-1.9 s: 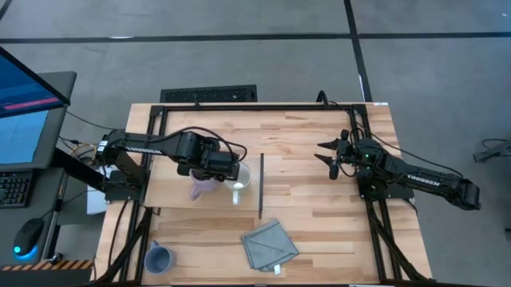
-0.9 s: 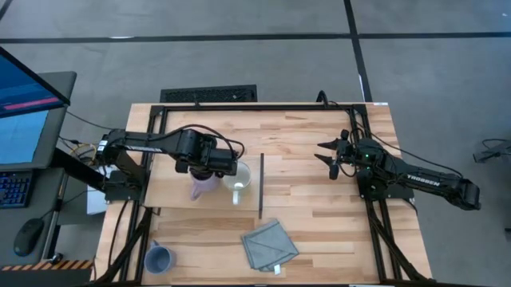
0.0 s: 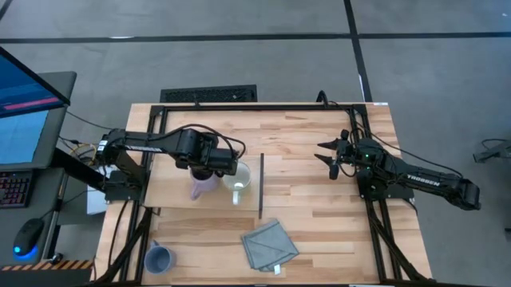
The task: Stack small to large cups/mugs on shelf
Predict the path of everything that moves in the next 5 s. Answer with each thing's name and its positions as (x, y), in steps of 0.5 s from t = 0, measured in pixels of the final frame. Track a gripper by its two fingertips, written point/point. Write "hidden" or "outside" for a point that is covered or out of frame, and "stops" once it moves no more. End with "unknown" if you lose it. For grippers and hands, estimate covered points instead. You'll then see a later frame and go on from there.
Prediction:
robot's left gripper: (210, 165)/(218, 166) (210, 162)/(218, 163) (210, 165)/(218, 166) (210, 162)/(219, 163) (209, 166)/(218, 167) (208, 165)/(219, 167) (206, 166)/(221, 168) (206, 172)/(220, 173) (205, 177)/(220, 177) (205, 175)/(220, 175) (205, 174)/(220, 173)

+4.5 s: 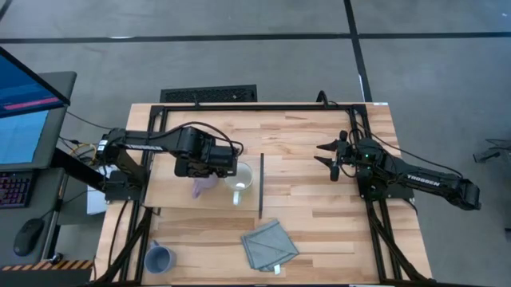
robot's left gripper: (205, 175)/(220, 175) (205, 174)/(220, 173) (205, 174)/(220, 173) (208, 167)/(223, 165) (208, 165)/(223, 164) (205, 163)/(220, 162) (199, 159)/(213, 158) (190, 141)/(203, 143) (186, 128)/(199, 134) (183, 120)/(195, 130) (170, 128)/(180, 140)
robot's right gripper: (314, 157)/(316, 147) (314, 157)/(316, 147) (314, 157)/(316, 147) (314, 157)/(316, 147) (314, 157)/(316, 147) (314, 157)/(316, 146) (314, 157)/(316, 146) (314, 156)/(316, 146) (314, 152)/(317, 141) (317, 146)/(319, 136) (317, 145)/(320, 135)

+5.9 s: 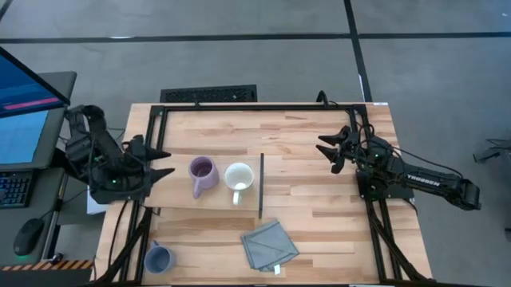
robot's left gripper: (172, 155)/(176, 169) (168, 153)/(172, 166) (164, 197)/(160, 212) (159, 215)/(155, 229) (158, 223)/(156, 237) (158, 220)/(159, 234) (152, 229)/(148, 243) (163, 232)/(157, 243) (172, 242)/(165, 252) (176, 246)/(169, 256) (176, 247)/(169, 256)

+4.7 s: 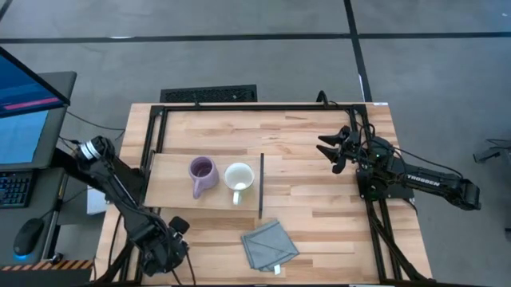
blue mug: hidden hidden hidden hidden (175, 253) (181, 247) (184, 242) (173, 239) (175, 231) (177, 223) (172, 215)
robot's left gripper: (174, 248)/(167, 258) (177, 247)/(170, 256) (174, 250)/(172, 253) (173, 251)/(173, 251) (175, 241)/(175, 241) (178, 238)/(178, 238) (178, 236)/(178, 237) (164, 233)/(164, 233) (167, 224)/(167, 224) (167, 217)/(167, 217) (162, 210)/(162, 210)

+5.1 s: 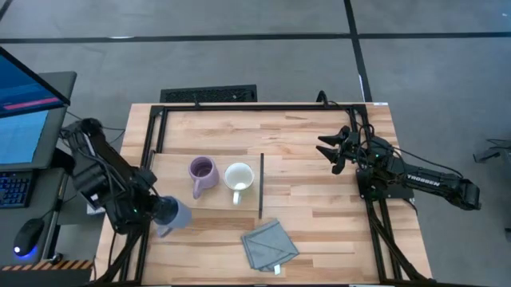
blue mug: (171, 214) (165, 202) (164, 194) (165, 189) (167, 185) (169, 182) stops
robot's left gripper: (160, 209)/(160, 209) (155, 197)/(155, 197) (152, 191)/(152, 191) (156, 183)/(156, 183) (158, 181)/(158, 181) (161, 174)/(161, 174) stops

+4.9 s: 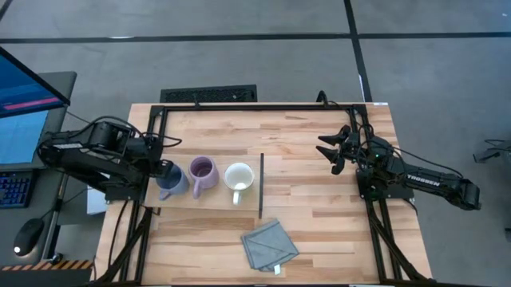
robot's left gripper: (161, 175)/(163, 176) (161, 176)/(163, 176) (160, 174)/(165, 175) (158, 171)/(163, 172) (158, 170)/(164, 171) (157, 172)/(163, 172) (156, 173)/(161, 172) (155, 174)/(161, 174) (155, 171)/(161, 170) (155, 170)/(161, 169) (154, 166)/(159, 164)

